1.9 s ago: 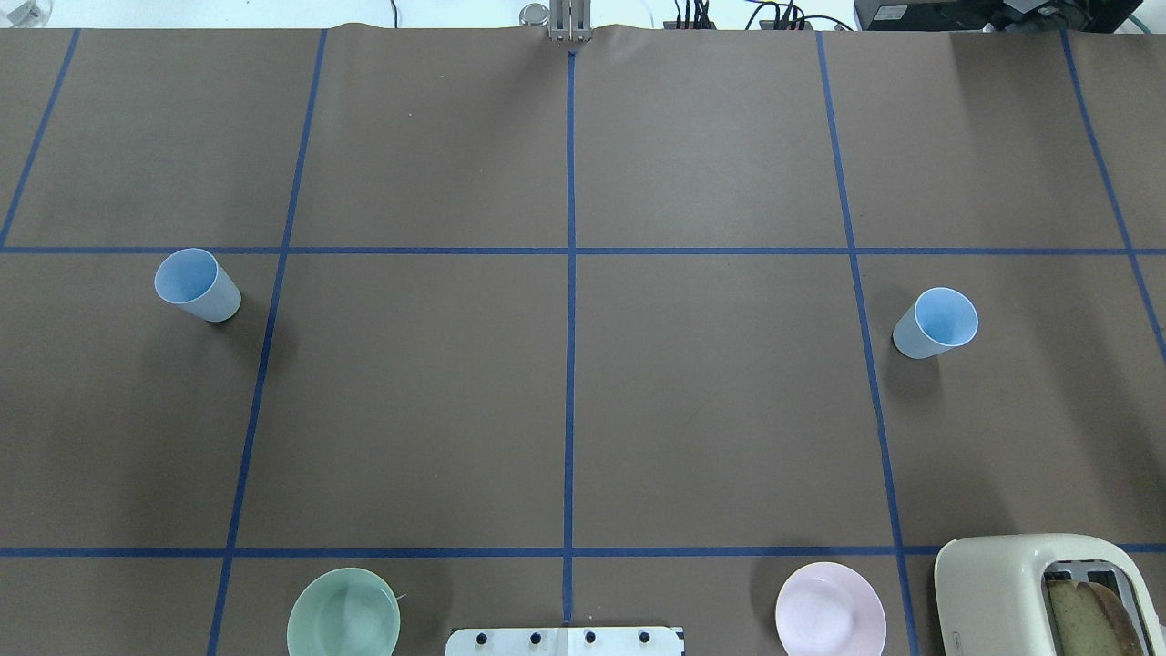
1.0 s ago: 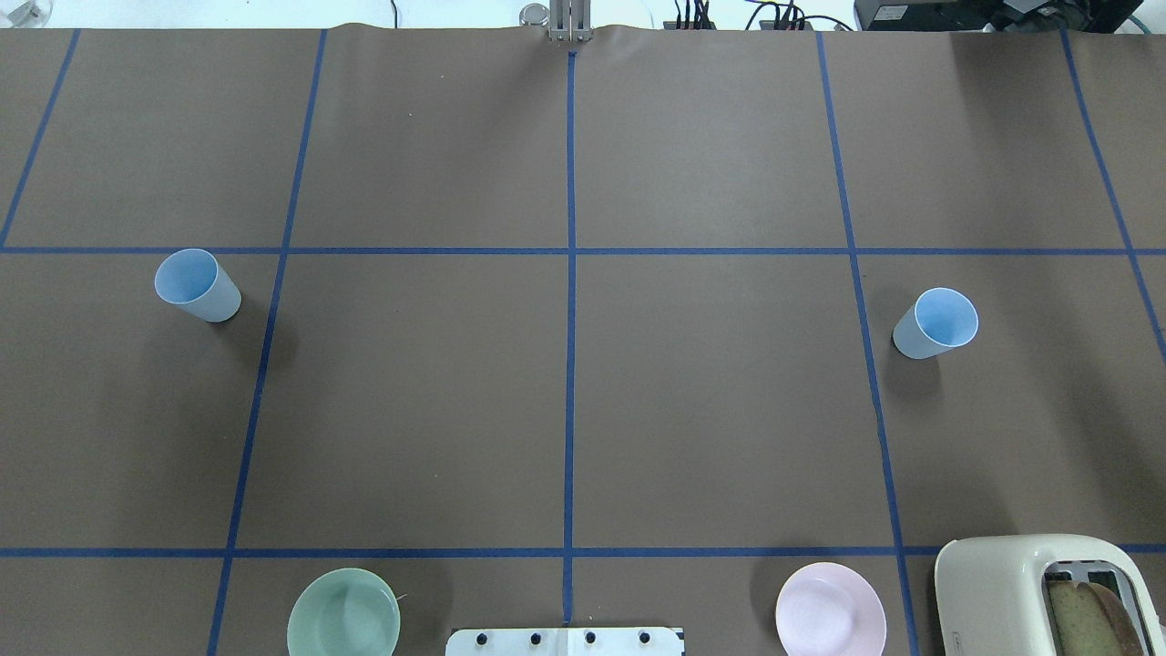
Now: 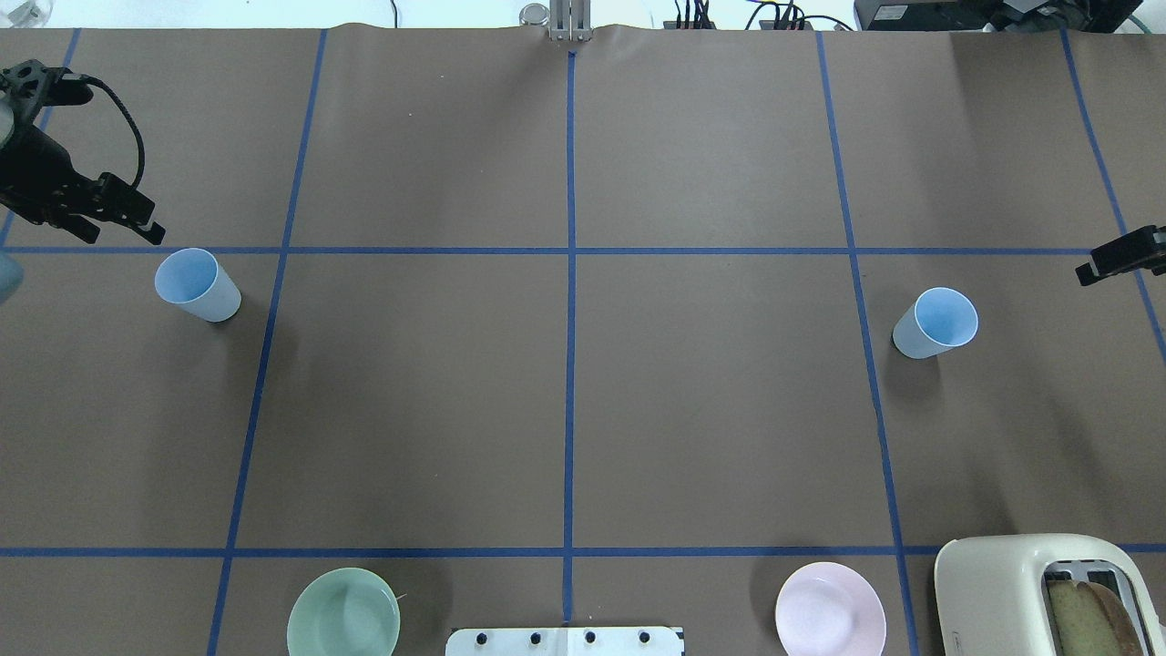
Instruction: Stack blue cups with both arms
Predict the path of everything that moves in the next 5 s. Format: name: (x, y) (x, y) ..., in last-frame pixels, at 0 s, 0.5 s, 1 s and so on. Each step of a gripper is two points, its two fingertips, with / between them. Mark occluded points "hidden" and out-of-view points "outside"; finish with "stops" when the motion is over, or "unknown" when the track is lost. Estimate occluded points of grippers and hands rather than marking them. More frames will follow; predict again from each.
light blue cup: (197, 286) (197, 286) (197, 286) (197, 286) (201, 290) (272, 269) (374, 255) (471, 299) (539, 328) (567, 346) (579, 359)
robot's left gripper: (96, 236)/(157, 238) (117, 248)/(175, 251) (131, 269)/(180, 273) (145, 296)/(184, 300) (181, 295)/(183, 295) (223, 262)/(225, 262) (351, 266)/(353, 266) (450, 312)/(452, 311) (518, 342)/(520, 342) (540, 358)/(541, 357) (550, 369)/(552, 369)
robot's right gripper: (1087, 274)/(1153, 264) (1034, 300)/(1098, 291) (1002, 298)/(1066, 292) (990, 294)/(1053, 289) (967, 291)/(1029, 285) (942, 291)/(1003, 283) (937, 298)/(994, 290) (949, 307)/(1004, 298) (957, 316)/(996, 310) (947, 323)/(983, 316) (956, 318)/(958, 318)

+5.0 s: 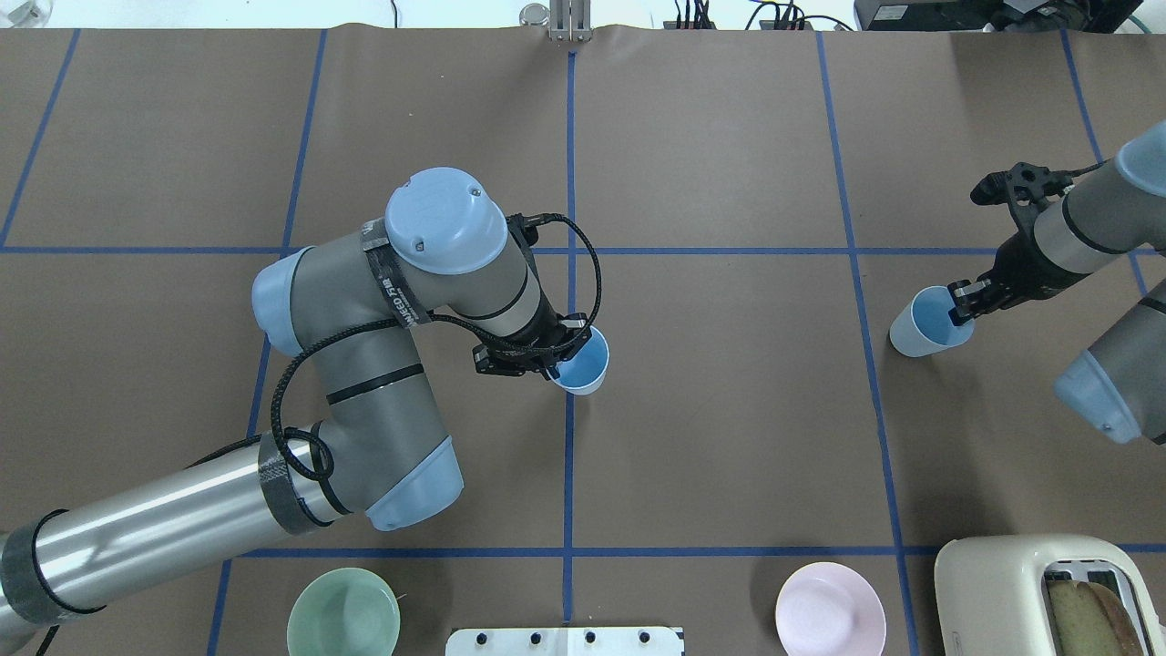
light blue cup: (579, 359) (570, 354) stops
light blue cup: (931, 321) (897, 292) (863, 264) (836, 245) (819, 237) (785, 235) (744, 235) (679, 253) (621, 282) (588, 317) (572, 337)
robot's left gripper: (550, 369)/(552, 369) (542, 362)/(544, 361) (529, 354)/(531, 354) (531, 356)/(533, 355) (539, 360)/(541, 359) (519, 359)/(570, 347) (473, 319)/(542, 303) (395, 266)/(463, 257) (302, 223)/(367, 224) (248, 210)/(311, 217) (244, 211)/(307, 219)
robot's right gripper: (956, 318)/(958, 318) (937, 303)/(939, 302) (883, 255)/(886, 255) (863, 241)/(865, 241) (846, 234)/(848, 234) (831, 231)/(834, 231) (780, 232)/(782, 232) (706, 258)/(708, 258) (646, 287)/(648, 287) (615, 320)/(617, 320) (605, 333)/(607, 333)

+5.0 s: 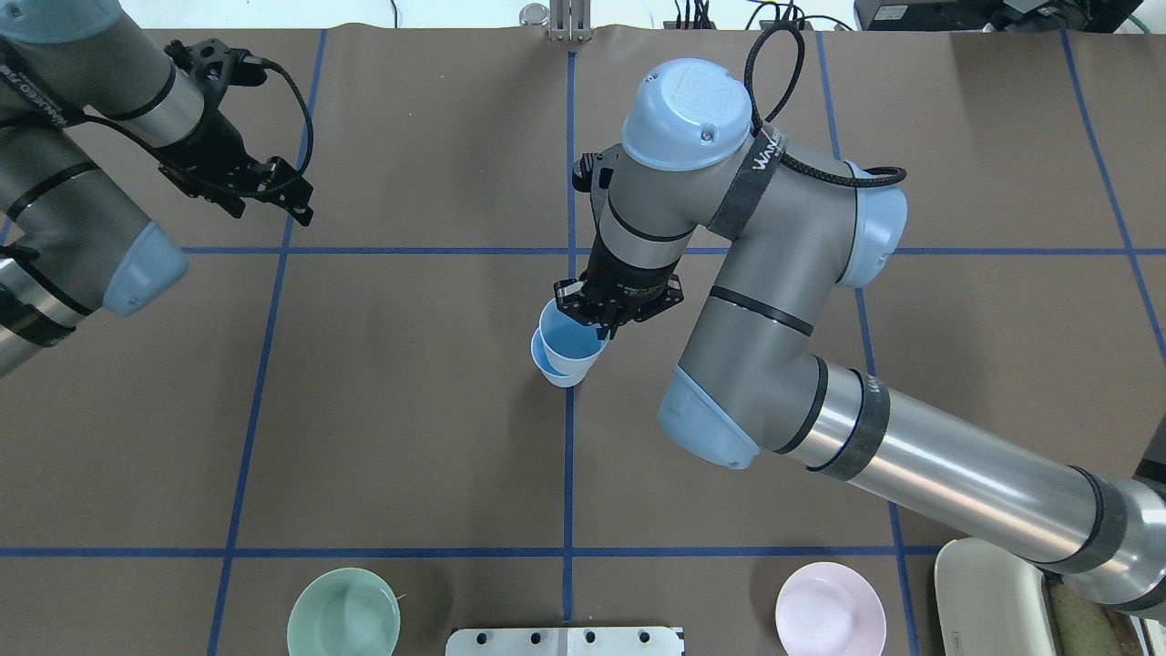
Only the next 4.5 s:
robot's left gripper: (244, 211)/(307, 219) (245, 212)/(307, 221) (245, 213)/(307, 221) (245, 214)/(307, 222) (225, 196)/(288, 204) (134, 141)/(199, 157) (22, 129)/(86, 149) outside outside outside
robot's right gripper: (605, 333)/(607, 333) (595, 332)/(598, 332) (595, 332)/(598, 332) (577, 328)/(596, 327) (566, 289)/(633, 290) (698, 197)/(770, 207) (847, 145)/(919, 158) (1064, 163)/(1139, 171) outside outside

